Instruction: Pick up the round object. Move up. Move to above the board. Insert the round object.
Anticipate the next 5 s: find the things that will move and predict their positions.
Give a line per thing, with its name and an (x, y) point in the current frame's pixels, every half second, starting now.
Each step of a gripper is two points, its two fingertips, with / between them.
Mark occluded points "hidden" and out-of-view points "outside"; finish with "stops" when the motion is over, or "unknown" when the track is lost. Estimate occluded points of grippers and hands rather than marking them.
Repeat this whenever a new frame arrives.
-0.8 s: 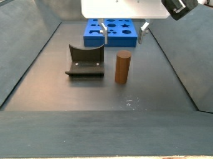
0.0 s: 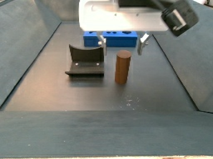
gripper: (107, 55)/(136, 55) (109, 66)/(136, 65) (117, 66)/(129, 66) stops

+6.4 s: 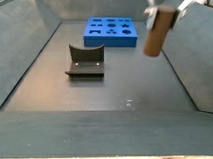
brown cylinder: (159, 32) (177, 13) (187, 5) hidden hidden hidden (126, 3) (118, 3) (117, 4) (113, 8) (112, 11)
gripper: (154, 24)/(172, 25) outside outside outside outside outside outside outside outside (108, 7)/(116, 7) (107, 8)/(115, 8)

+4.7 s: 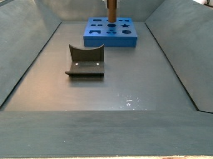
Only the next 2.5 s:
brown cylinder: (112, 10) (111, 12) (111, 14) (113, 15) (114, 18) (115, 21)
blue board with shaped holes: (111, 32) (111, 32) (111, 32) (112, 32) (113, 32) (114, 30)
gripper: (108, 8)/(116, 7) (107, 9)/(115, 9) (107, 11)/(115, 12) (109, 13)/(117, 13) (110, 17)/(118, 17) (111, 20)/(118, 21)

